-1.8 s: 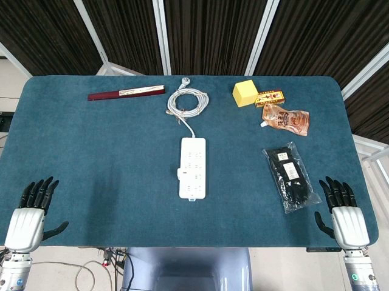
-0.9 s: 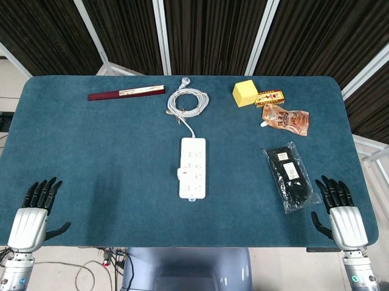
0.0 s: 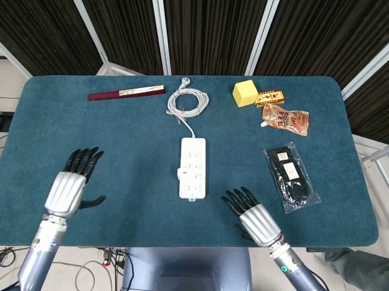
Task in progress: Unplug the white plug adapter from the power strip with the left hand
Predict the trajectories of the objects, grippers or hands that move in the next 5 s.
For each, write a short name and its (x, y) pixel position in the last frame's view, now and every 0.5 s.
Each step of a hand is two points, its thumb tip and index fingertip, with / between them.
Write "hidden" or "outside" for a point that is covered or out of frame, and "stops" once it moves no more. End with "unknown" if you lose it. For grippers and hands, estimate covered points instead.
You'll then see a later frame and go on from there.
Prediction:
left robot hand: (105, 197)/(103, 152) (132, 182)/(137, 136) (150, 176)/(160, 132) (162, 179)/(174, 139) (174, 183)/(187, 149) (181, 185)/(191, 158) (183, 182)/(192, 159) (183, 182)/(192, 162) stops
right robot hand: (236, 225)/(221, 197) (218, 227)/(202, 200) (205, 226)/(188, 199) (201, 225)/(187, 199) (199, 224)/(187, 199) (200, 224)/(187, 199) (201, 224)/(188, 199) stops

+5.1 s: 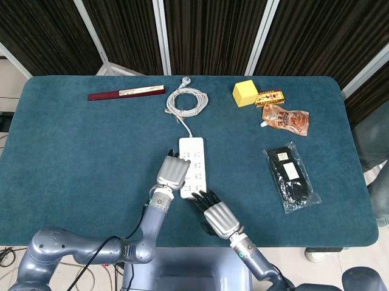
left robot hand: (184, 181)/(189, 163) (188, 180)/(194, 162) (187, 181)/(192, 162) (189, 181)/(193, 162) (187, 181)/(191, 162) (189, 180)/(193, 161) stops

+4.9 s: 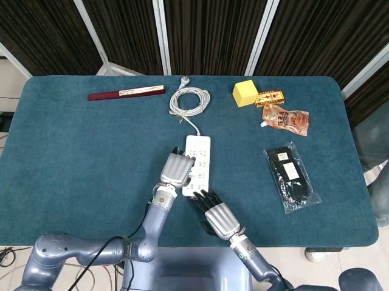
white plug adapter: hidden hidden hidden hidden hidden hidden hidden hidden (184, 159) (163, 160) (155, 163)
left robot hand: (190, 179)/(194, 161) (191, 179)/(196, 161) (193, 179)/(197, 163) (194, 179)/(197, 166) (194, 178)/(197, 167) (196, 179)/(199, 168) (198, 180)/(200, 169) (199, 174)/(198, 164) (189, 167)/(186, 157) (164, 166)/(162, 155) (156, 168)/(154, 157)
right robot hand: (202, 222)/(192, 199) (202, 222)/(192, 199) (202, 222)/(192, 199) (202, 222)/(191, 199) (202, 222)/(191, 199) (202, 222)/(192, 199) (201, 222)/(192, 199) (201, 222)/(191, 199) (202, 223)/(192, 199) (202, 224)/(189, 199) (202, 216)/(189, 190)

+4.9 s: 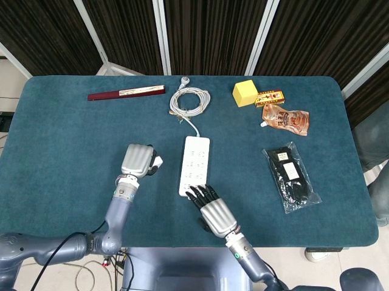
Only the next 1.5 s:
white plug adapter: (156, 162) (151, 167) (150, 178) (150, 181)
left robot hand: (157, 167)/(154, 156) (152, 173)/(152, 160) (146, 177)/(150, 146) (124, 189)/(125, 150)
right robot hand: (199, 219)/(186, 193) (213, 207)/(202, 179) (232, 198)/(223, 169) (278, 203)/(273, 165)

